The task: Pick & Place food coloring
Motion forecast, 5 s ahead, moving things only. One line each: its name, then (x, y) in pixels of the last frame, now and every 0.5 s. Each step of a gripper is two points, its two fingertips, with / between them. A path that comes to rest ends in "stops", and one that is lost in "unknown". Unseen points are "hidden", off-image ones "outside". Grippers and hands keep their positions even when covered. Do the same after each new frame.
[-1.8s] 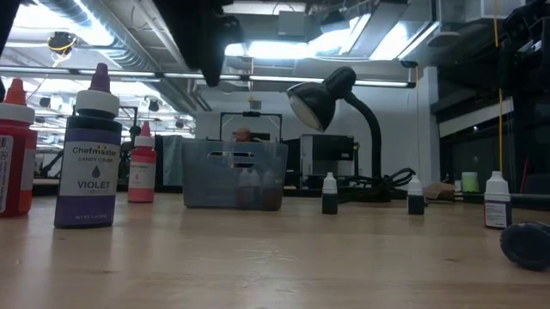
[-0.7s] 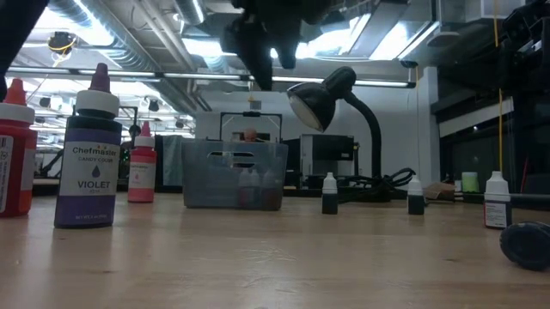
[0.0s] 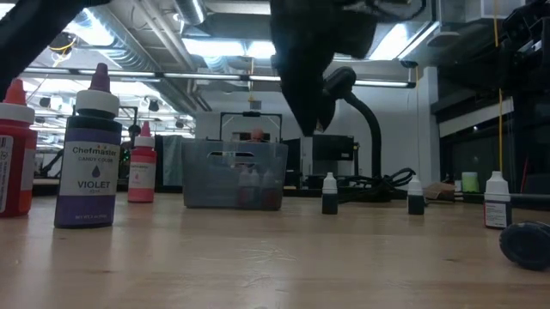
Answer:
small dark dropper bottle with white cap: (330, 194) (330, 194) (330, 194) (330, 194) (330, 194) (330, 194) (332, 185) (325, 149) (302, 112) (281, 102) (241, 95)
robot's left gripper: (307, 135)/(308, 130) (334, 150)/(335, 147) (329, 175)/(330, 175) (326, 192)/(326, 194) (328, 196)/(328, 197) (329, 196)/(329, 197) (323, 194)/(323, 194) (329, 146)/(329, 145) (305, 100)/(305, 97) (287, 102)/(287, 99) (240, 101)/(239, 98)

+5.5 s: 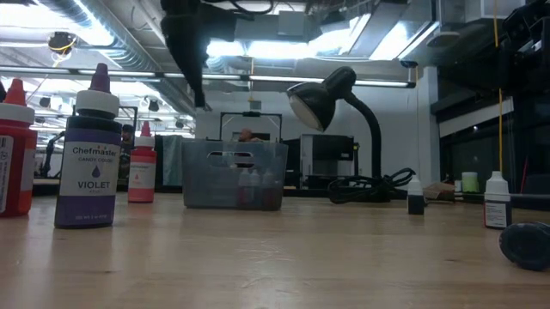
small dark dropper bottle with white cap: (197, 89) (203, 92) (236, 117) (252, 140) (260, 161) hidden hidden hidden hidden hidden hidden
robot's left gripper: (199, 96)/(198, 95) (204, 99)/(204, 98) (233, 120)/(234, 119) (255, 140)/(256, 140) (270, 155)/(272, 156) (266, 170)/(267, 172) (261, 181)/(262, 183) (265, 184)/(266, 187) (264, 183)/(267, 187) (267, 169)/(271, 174) (257, 141)/(260, 143)

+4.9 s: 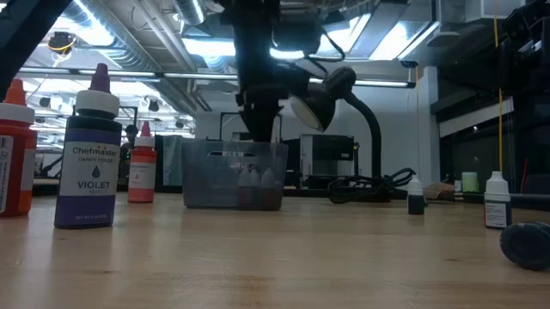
pink food coloring bottle: (143, 167) (143, 167) (143, 167) (143, 167) (143, 167) (143, 167) (143, 167) (149, 166) (150, 160) (178, 140) (207, 120)
robot's left gripper: (260, 149)/(264, 153) (245, 93)/(250, 90) (177, 87)/(180, 79) (115, 87)/(117, 74) (59, 119)/(61, 111) (74, 156)/(80, 156) (131, 159)/(142, 163) (145, 164)/(156, 168) (149, 159)/(157, 162) (166, 112)/(173, 112) (199, 100)/(205, 99)

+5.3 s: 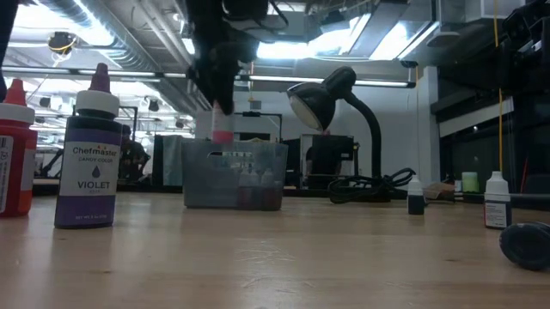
pink food coloring bottle: (223, 108) (228, 139) (225, 163) (223, 169) stops
robot's left gripper: (221, 115)/(227, 114) (223, 144)/(229, 144) (221, 163)/(228, 164) (219, 165)/(227, 167) (217, 150)/(228, 153) (198, 113)/(208, 109) (156, 82)/(150, 66) (84, 62)/(51, 19) (99, 98)/(70, 73) (112, 142)/(90, 133) (103, 159)/(81, 156)

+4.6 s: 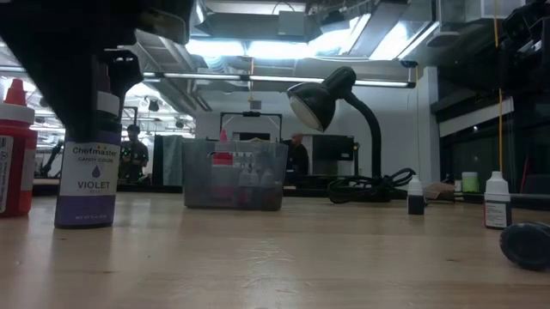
violet food coloring bottle: (91, 154) (100, 142) (121, 109) (176, 50) (219, 63) (234, 112) (237, 133) (230, 147) (223, 160) (219, 169) (217, 169)
robot's left gripper: (111, 147)/(87, 139) (102, 159)/(83, 156) (112, 131)/(102, 125) (176, 55)/(174, 43) (219, 73)/(221, 68) (231, 124)/(239, 123) (232, 145)/(242, 146) (222, 161)/(233, 163) (215, 167)/(226, 169) (211, 169)/(225, 173) (209, 154)/(229, 158)

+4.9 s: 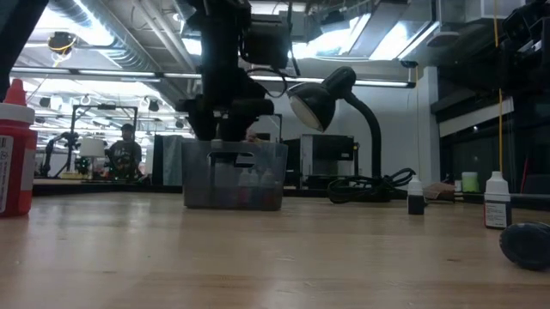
orange-red food coloring bottle: (9, 155) (9, 155) (9, 155) (9, 155) (9, 155) (8, 155) (6, 156) (14, 153) (80, 138) (146, 123) (198, 111)
robot's left gripper: (211, 159)/(230, 163) (188, 119)/(204, 120) (144, 73)/(154, 59) (29, 92)/(31, 85) (18, 109)/(23, 105) (9, 139)/(13, 140) (14, 154)/(18, 157) (4, 146)/(2, 147) (67, 80)/(60, 74) (168, 75)/(162, 72) (209, 126)/(206, 127)

